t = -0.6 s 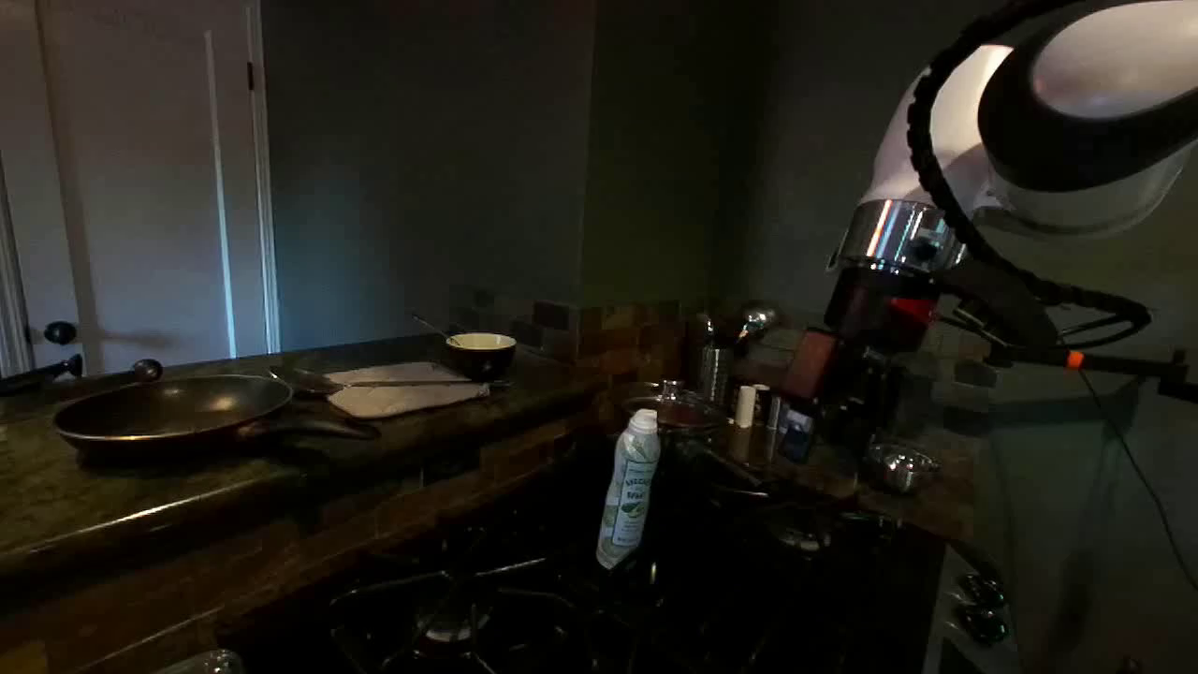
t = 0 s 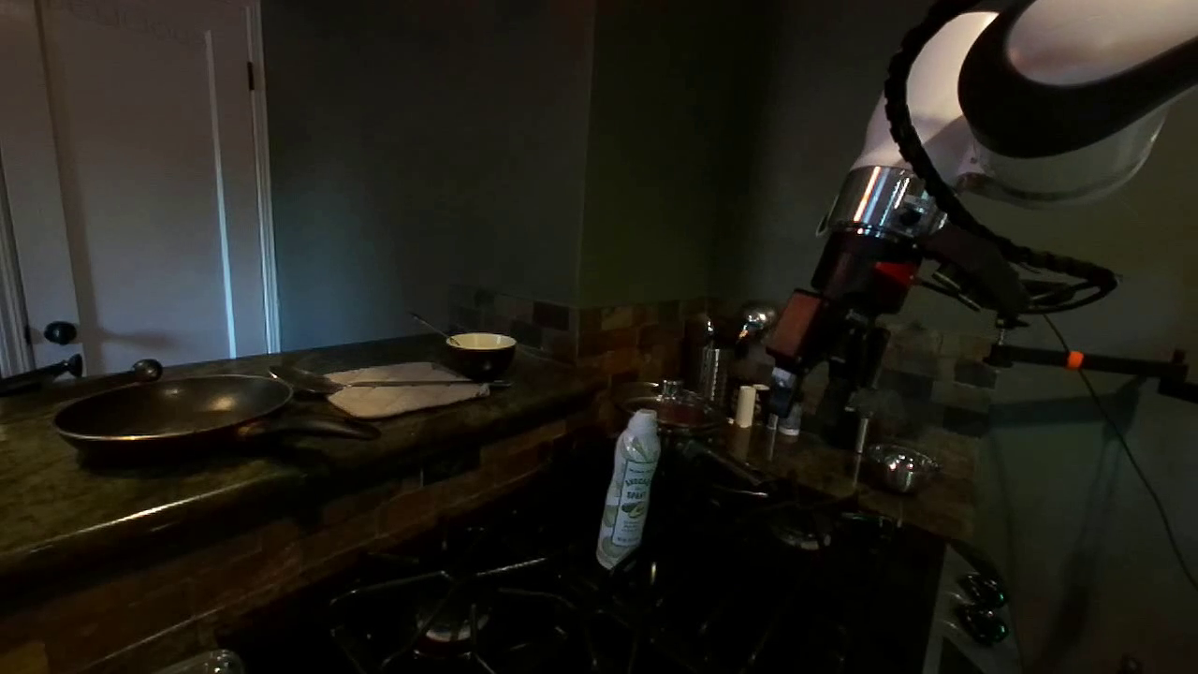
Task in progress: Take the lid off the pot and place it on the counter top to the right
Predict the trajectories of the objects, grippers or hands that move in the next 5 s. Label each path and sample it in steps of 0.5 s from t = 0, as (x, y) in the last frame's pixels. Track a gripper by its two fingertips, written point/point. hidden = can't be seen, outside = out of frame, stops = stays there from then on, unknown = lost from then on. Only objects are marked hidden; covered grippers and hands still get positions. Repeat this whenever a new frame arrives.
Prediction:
gripper: (822, 425)/(777, 419) (819, 427)/(774, 421) (819, 426)/(774, 421) (780, 346)/(735, 338) (738, 287)/(695, 290) (727, 303)/(681, 310) (704, 352)/(656, 360) (702, 356)/(656, 364) (694, 377)/(652, 383) (697, 386)/(656, 391) (681, 390)/(659, 392)

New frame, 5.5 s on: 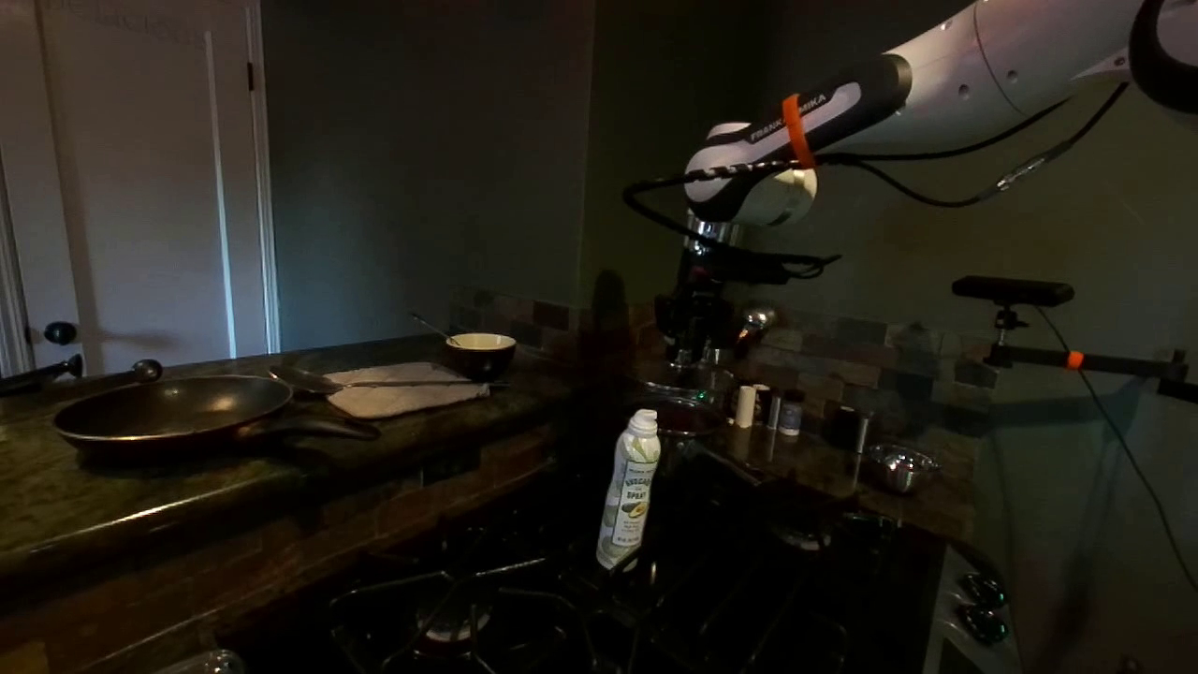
glass pot lid: (683, 376) (721, 352) (720, 358) (724, 376) (728, 398) (735, 415) (739, 429) (741, 438) stops
gripper: (696, 359)/(674, 360) (731, 337)/(708, 337) (729, 342)/(706, 339) (743, 360)/(719, 355) (741, 393)/(719, 387) (751, 404)/(730, 398) (751, 424)/(731, 418) (761, 427)/(742, 421) (752, 433)/(734, 427) (760, 430)/(732, 422) (784, 396)/(743, 389)

